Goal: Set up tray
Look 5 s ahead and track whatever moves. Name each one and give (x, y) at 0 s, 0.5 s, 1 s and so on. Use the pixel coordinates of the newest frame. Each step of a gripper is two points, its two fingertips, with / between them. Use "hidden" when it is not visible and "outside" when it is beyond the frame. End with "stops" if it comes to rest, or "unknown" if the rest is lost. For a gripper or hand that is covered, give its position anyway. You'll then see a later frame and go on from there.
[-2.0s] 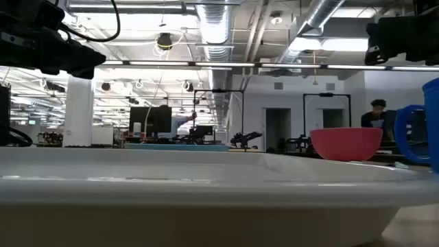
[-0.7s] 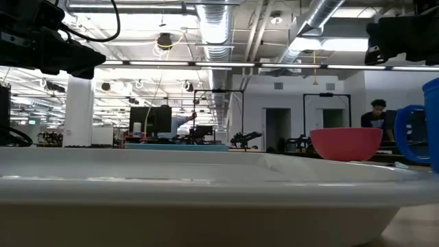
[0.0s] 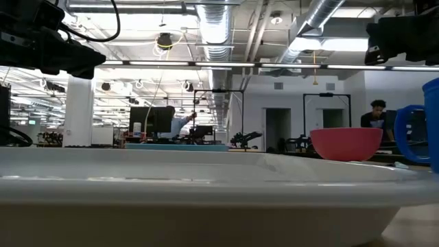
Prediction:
robot's left gripper: (104, 60)/(100, 58) (104, 59)/(100, 58) (104, 60)/(100, 58) (104, 59)/(100, 58) (104, 59)/(100, 58) (104, 60)/(100, 58) (104, 59)/(100, 58) (106, 53)/(103, 51) (116, 64)/(115, 62) stops
robot's right gripper: (377, 25)/(367, 30) (377, 25)/(367, 30) (377, 25)/(367, 30) (377, 25)/(367, 30) (377, 25)/(367, 30) (377, 25)/(367, 30) (373, 33)/(365, 32) (374, 28)/(366, 29) (384, 3)/(373, 8) outside outside/(367, 15)

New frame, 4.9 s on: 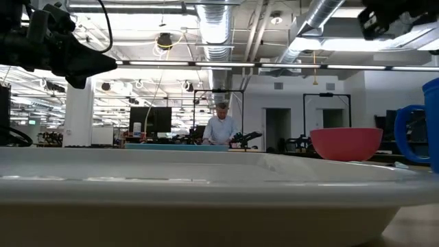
blue mug: (436, 128) (436, 128) (436, 128) (438, 134) (332, 98) (264, 101) (247, 125) (241, 134) stops
robot's left gripper: (117, 64)/(116, 62) (116, 72)/(117, 71) stops
robot's right gripper: outside/(362, 1) (435, 45)/(407, 67) outside/(434, 112) outside (320, 59)/(319, 60) (248, 108)/(247, 108) (249, 138)/(246, 136) (238, 118)/(233, 116) (240, 84)/(235, 84) (260, 50)/(256, 52) (284, 6)/(277, 15)

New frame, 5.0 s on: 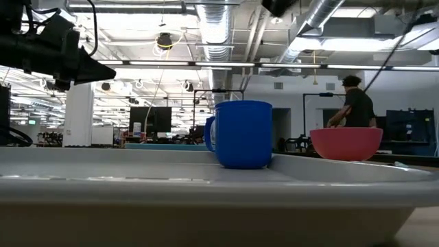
teal plate: (176, 150) (176, 150) (176, 150) (176, 150) (176, 150) (176, 150) (176, 150) (176, 150) (176, 150) (166, 143) (138, 131)
robot's left gripper: (115, 75)/(116, 74) (118, 59)/(118, 56) (117, 49)/(118, 47) (121, 11)/(123, 8) (156, 34)/(158, 33) (154, 115)/(152, 116) (159, 139)/(159, 141) (159, 141)/(159, 142) (158, 151)/(157, 154) (159, 157)/(159, 158) (152, 102)/(152, 102)
robot's right gripper: (284, 6)/(277, 15) (318, 48)/(311, 53) (313, 54)/(307, 57) (304, 46)/(300, 49) (303, 52)/(300, 54) (304, 53)/(301, 57) (304, 54)/(301, 58) (305, 57)/(302, 61) (305, 57)/(302, 61) (306, 59)/(303, 63) (307, 61)/(304, 65)

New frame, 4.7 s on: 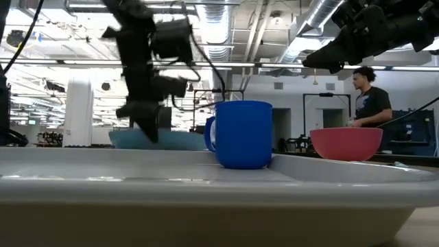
teal plate: (163, 141) (122, 125) (88, 116) (82, 131) (76, 146) (81, 153) (93, 153) (105, 154) (105, 154) (110, 154) (111, 154)
robot's left gripper: (155, 142)/(155, 142) (127, 87)/(127, 87) (10, 142)/(10, 142) outside (27, 123)/outside (126, 139)/(125, 139) (151, 173)/(151, 173) (194, 168)/(194, 168) (224, 161)/(224, 161) (235, 156)/(235, 156) (247, 104)/(247, 104)
robot's right gripper: (306, 59)/(303, 63) (307, 62)/(304, 66) (307, 61)/(304, 65) (307, 61)/(304, 64) (308, 62)/(304, 66) (307, 62)/(304, 66) (311, 69)/(307, 72) (311, 70)/(308, 74) stops

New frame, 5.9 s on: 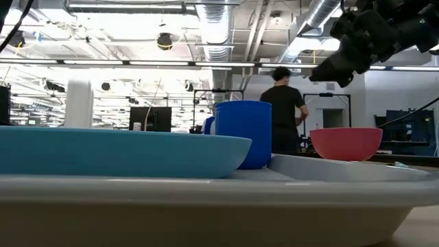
pink bowl: (346, 143) (346, 143) (346, 143) (345, 142) (316, 106) (250, 21) (179, 17) (143, 62) (115, 82) (94, 97) (84, 105)
robot's left gripper: outside (215, 1)/(213, 5) outside outside outside outside outside outside outside stops
robot's right gripper: (312, 73)/(310, 79) (324, 91)/(321, 94) (328, 129)/(329, 128) (337, 149)/(339, 147) (323, 115)/(323, 115) outside outside (217, 67)/(216, 67) (190, 91)/(183, 89) (180, 90)/(162, 83) (231, 94)/(214, 92)

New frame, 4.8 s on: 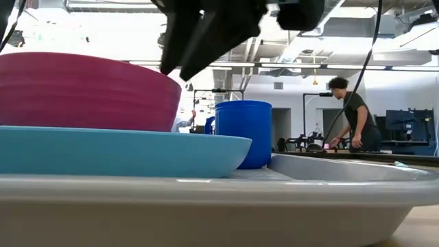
pink bowl: (84, 105) (84, 105) (84, 105) (84, 105) (84, 105) (84, 105) (97, 105) (104, 105) stops
robot's left gripper: outside outside outside (137, 8)/(137, 8) (153, 80)/(153, 80) (156, 108)/(156, 108) (187, 95)/(187, 95) (191, 95)/(191, 95) (198, 78)/(198, 78) (161, 13)/(161, 13) (111, 26)/(111, 26)
robot's right gripper: (187, 76)/(171, 72) (299, 84)/(283, 86) outside (337, 32)/(337, 32) (335, 47)/(335, 47) (335, 47)/(335, 47) (335, 46)/(335, 46) (335, 46)/(335, 46) (335, 46)/(335, 46) (335, 47)/(335, 47) (335, 50)/(335, 50)

